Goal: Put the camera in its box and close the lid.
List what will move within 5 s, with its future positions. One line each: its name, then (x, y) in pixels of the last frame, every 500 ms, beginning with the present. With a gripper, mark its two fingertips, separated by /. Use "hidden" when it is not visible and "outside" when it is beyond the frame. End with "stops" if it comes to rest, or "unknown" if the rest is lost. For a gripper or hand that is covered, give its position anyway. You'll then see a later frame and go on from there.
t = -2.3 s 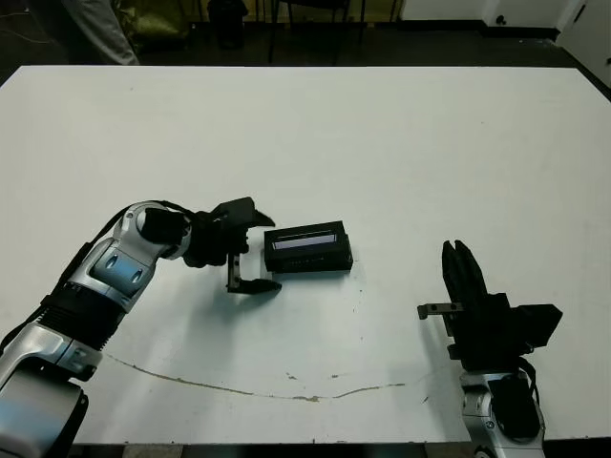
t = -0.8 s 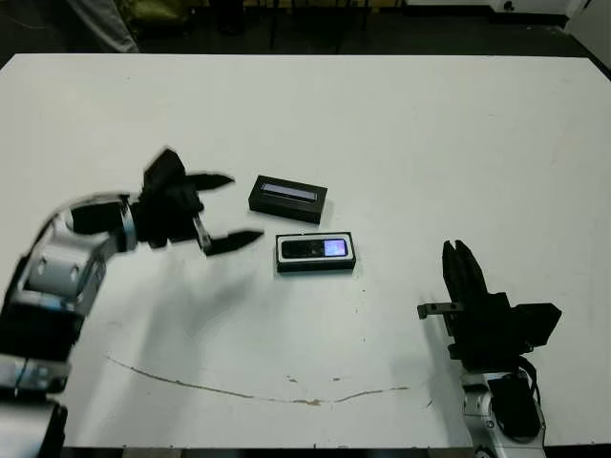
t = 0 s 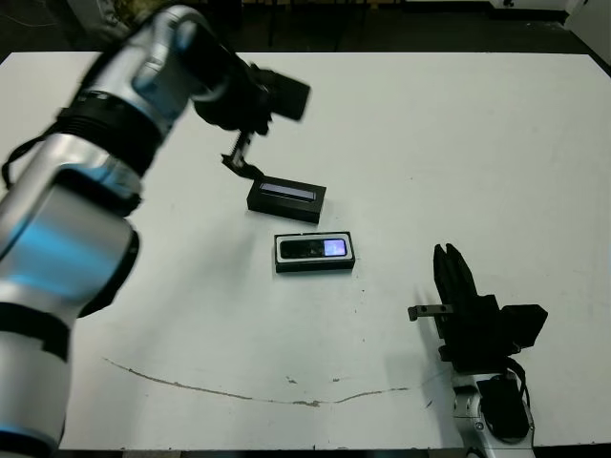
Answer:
left gripper: (271, 129)/(264, 177) (278, 173)/(256, 207) (284, 168)/(256, 204) (287, 170)/(255, 208) (287, 172)/(254, 209) (287, 180)/(261, 215) (288, 193)/(273, 216) (274, 219)/(267, 230) (226, 252)/(221, 259) (200, 204)/(198, 211) (239, 92)/(242, 99)
right gripper: (438, 244)/(449, 243) (442, 258)/(453, 257) (447, 267)/(457, 267) (449, 272)/(460, 272) (452, 274)/(462, 274) (454, 278)/(465, 278) (456, 282)/(466, 283) (455, 285)/(465, 286) (453, 285)/(464, 286) (452, 282)/(463, 283) (452, 278)/(463, 279)

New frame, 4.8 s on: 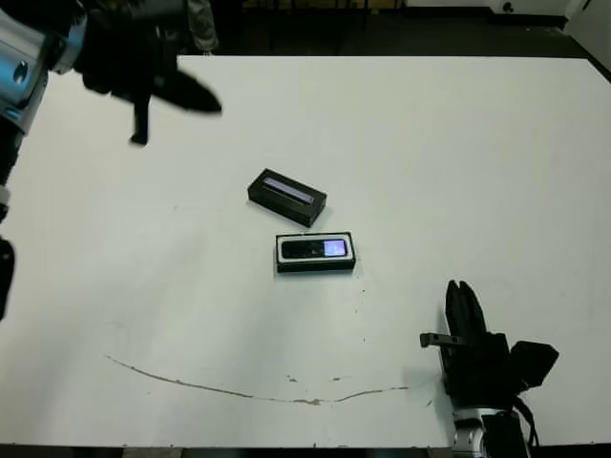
black box lid: (287, 198) (287, 198) (287, 198) (287, 198) (287, 198) (280, 198) (241, 195) (210, 197) (203, 206) (194, 210) (194, 210)
left gripper: (220, 104)/(221, 111) (268, 73)/(273, 82) (285, 104)/(285, 117) (298, 137)/(295, 153) (299, 175)/(296, 189) (287, 193)/(284, 205) (254, 192)/(250, 204) (230, 191)/(227, 204) (253, 200)/(254, 212) (265, 189)/(269, 199) (246, 132)/(252, 139)
right gripper: (452, 280)/(462, 281) (453, 277)/(464, 278) (453, 277)/(463, 277) (452, 279)/(462, 279) (452, 290)/(463, 291) (455, 295)/(465, 296) (457, 294)/(468, 294) (456, 292)/(467, 293) (454, 290)/(464, 291) stops

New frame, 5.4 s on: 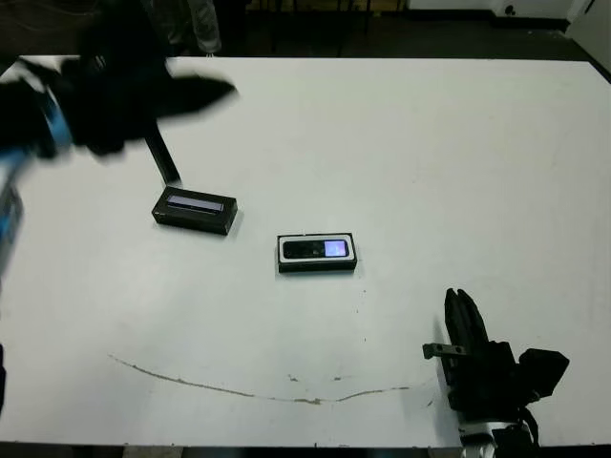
black box lid: (194, 210) (194, 210) (194, 210) (191, 215) (186, 223) (181, 231) stops
left gripper: (231, 86)/(238, 92) (206, 106)/(206, 118) (209, 162)/(203, 175) (225, 211)/(215, 223) (237, 239)/(225, 251) (250, 266)/(236, 280) (253, 203)/(244, 221) (251, 140)/(243, 164) (232, 166)/(209, 200) (212, 193)/(174, 236) (199, 201)/(156, 251)
right gripper: (450, 288)/(460, 289) (452, 290)/(462, 290) (453, 291)/(463, 291) (454, 291)/(464, 292) (455, 291)/(465, 292) (457, 291)/(467, 292) (460, 289)/(470, 290) (463, 288)/(472, 288) (462, 289)/(472, 289) stops

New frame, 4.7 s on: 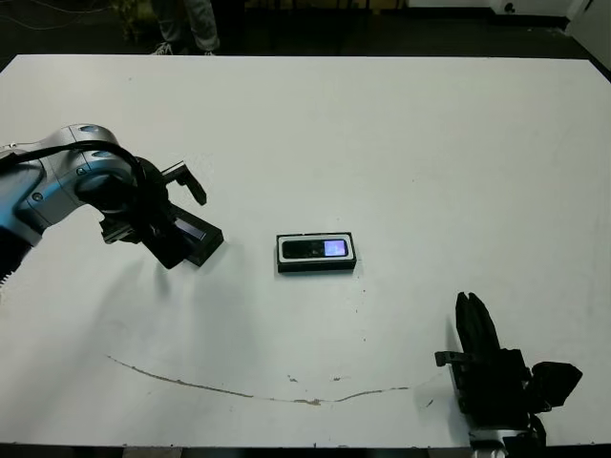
black box lid: (180, 233) (180, 233) (181, 232) (184, 229) (187, 226) (192, 217) (200, 199) (213, 187) (247, 199) (281, 212) (284, 213)
left gripper: (204, 203)/(160, 251) (195, 200)/(154, 252) (190, 199)/(153, 250) (193, 201)/(160, 244) (197, 203)/(167, 239) (194, 199)/(172, 232) (184, 187)/(173, 222) (182, 180)/(181, 217) (215, 196)/(214, 232) (248, 212)/(248, 248) (254, 216)/(252, 224)
right gripper: (461, 292)/(471, 292) (459, 293)/(469, 294) (458, 294)/(468, 295) (458, 296)/(468, 297) (458, 297)/(469, 298) (458, 298)/(468, 299) (456, 298)/(467, 299) (454, 298)/(465, 299) (447, 298)/(458, 298) (441, 298)/(451, 298) (439, 297)/(450, 298)

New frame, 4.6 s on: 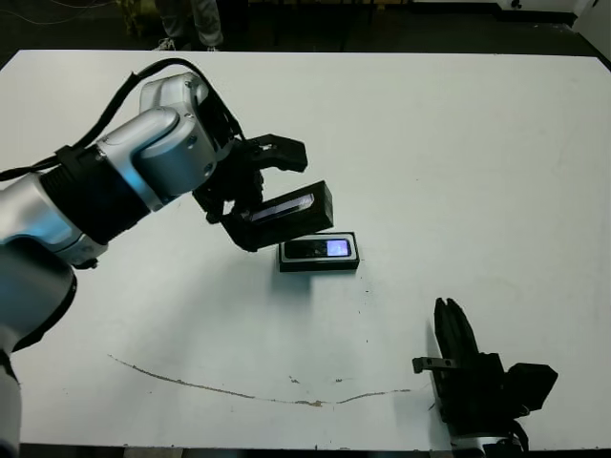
left gripper: (255, 216)/(255, 251) (256, 218)/(254, 227) (266, 224)/(263, 235) (269, 218)/(266, 228) (276, 218)/(272, 232) (271, 174)/(272, 195) (263, 118)/(271, 147) (233, 169)/(252, 210) (235, 201)/(257, 237) (238, 207)/(262, 231) (235, 206)/(259, 230)

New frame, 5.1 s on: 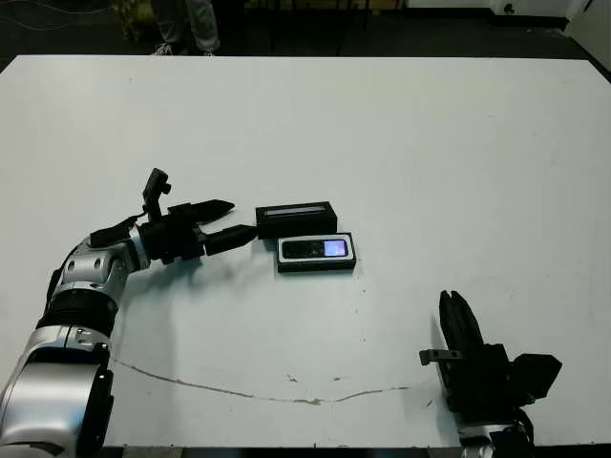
black box lid: (297, 219) (297, 219) (297, 219) (297, 219) (297, 219) (297, 219) (297, 219) (302, 216) (297, 168) (302, 125) (310, 151)
left gripper: (235, 205)/(259, 230) (233, 198)/(252, 222) (243, 197)/(261, 226) (250, 205)/(266, 239) (259, 204)/(276, 239) (267, 203)/(285, 239) (271, 203)/(288, 235) (277, 210)/(292, 228) (273, 168)/(289, 181) (269, 125)/(297, 159) (278, 143)/(302, 183)
right gripper: (443, 290)/(453, 291) (446, 289)/(455, 289) (452, 289)/(462, 289) (453, 289)/(462, 289) (457, 291)/(467, 291) (462, 292)/(472, 292) (463, 292)/(474, 292) (463, 293)/(473, 293) (461, 292)/(470, 292) (456, 293)/(467, 293) (453, 293)/(464, 293)

